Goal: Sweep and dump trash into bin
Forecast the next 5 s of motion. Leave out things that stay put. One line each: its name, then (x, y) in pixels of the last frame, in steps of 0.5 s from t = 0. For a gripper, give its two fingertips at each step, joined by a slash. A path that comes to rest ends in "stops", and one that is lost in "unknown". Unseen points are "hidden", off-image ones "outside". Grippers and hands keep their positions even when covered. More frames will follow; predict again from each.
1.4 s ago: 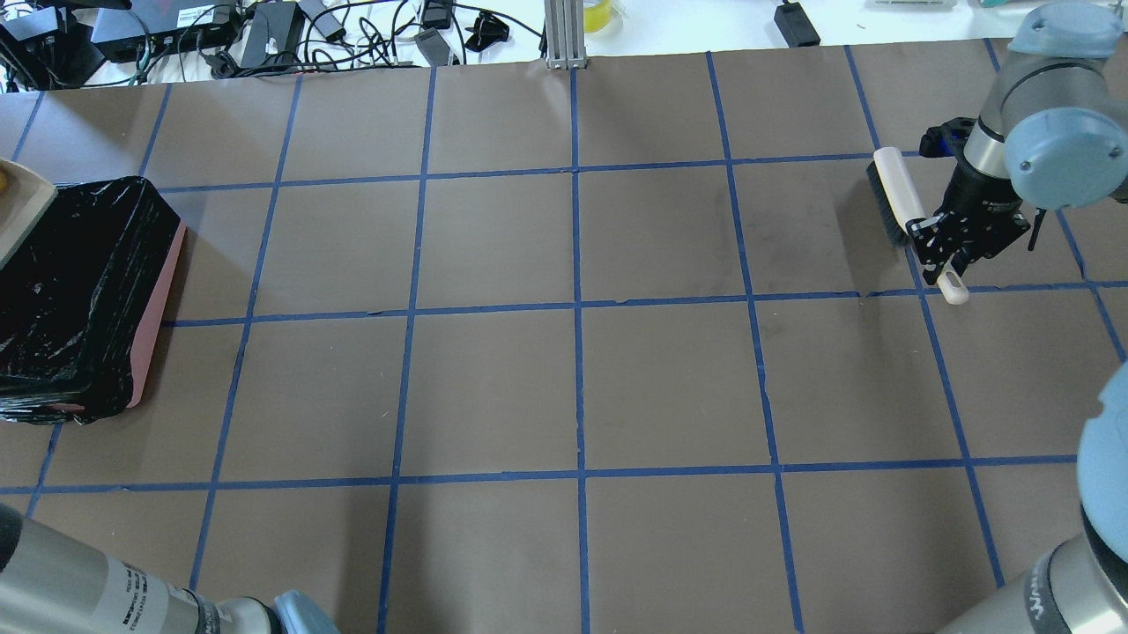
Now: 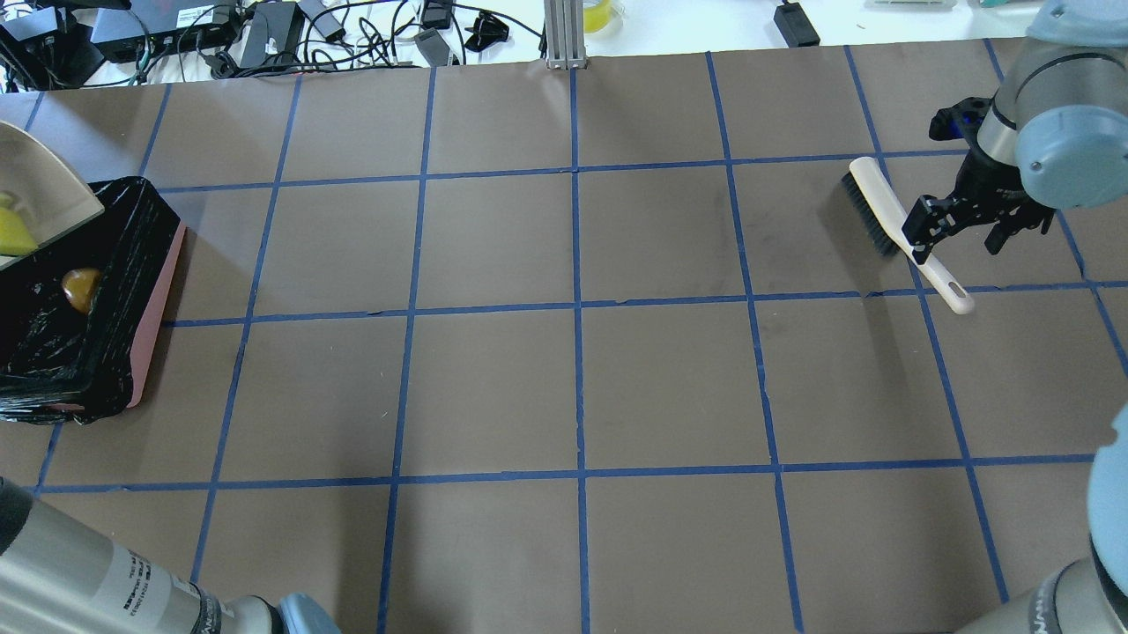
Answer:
beige dustpan: (26, 188) (21, 179) (27, 159) (103, 129) (222, 126) (337, 154) (384, 170) (395, 178) (404, 187) (404, 201) (409, 213)
yellow sponge piece: (12, 231) (52, 265) (78, 287) (78, 287) (78, 287) (78, 287) hidden hidden hidden hidden hidden
round orange-brown food piece: (79, 287) (80, 319) (81, 340) (81, 340) (81, 340) hidden hidden hidden hidden hidden hidden
small croissant: (5, 201) (20, 288) (30, 345) (30, 345) (30, 345) hidden hidden hidden hidden hidden hidden
robot's left gripper: outside outside outside outside (128, 89)/(139, 68) (239, 150)/(244, 130) (297, 176)/(301, 158) (312, 195)/(317, 178) (318, 204)/(320, 187) stops
robot's right gripper: (921, 263)/(984, 255) (963, 209)/(1047, 197) (928, 146)/(1022, 139) (784, 145)/(881, 147) (759, 172)/(856, 174) (759, 179)/(855, 180) stops

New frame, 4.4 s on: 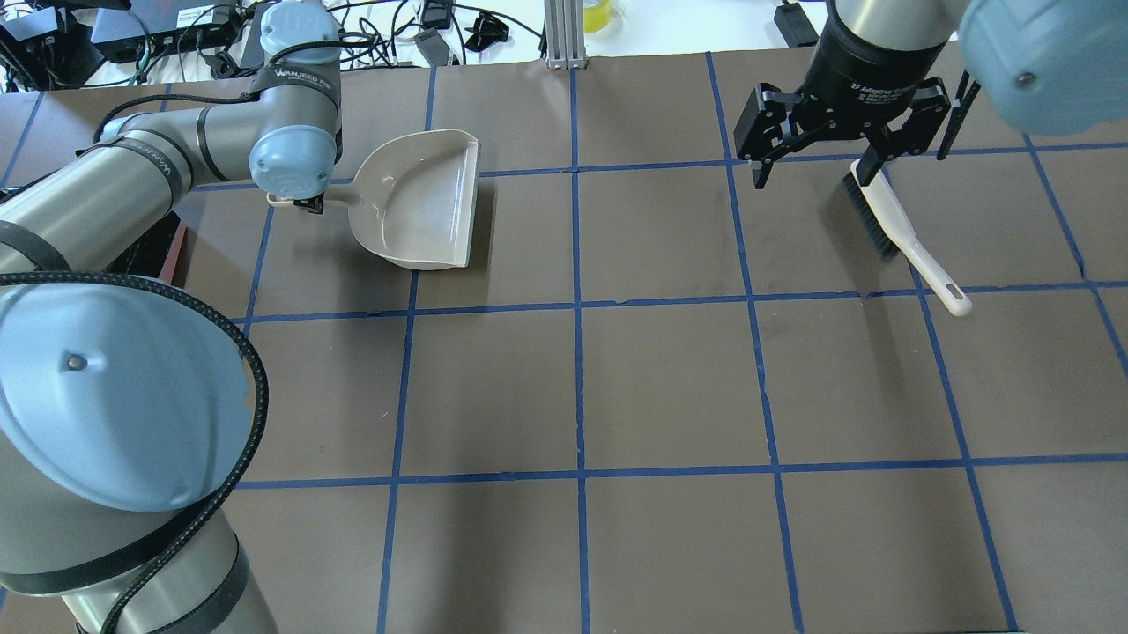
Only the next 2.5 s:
robot's left gripper: (316, 211)/(320, 194) (312, 208)/(317, 188) (307, 199)/(314, 173) (272, 154)/(299, 126) (293, 145)/(361, 111) (251, 197)/(333, 184)

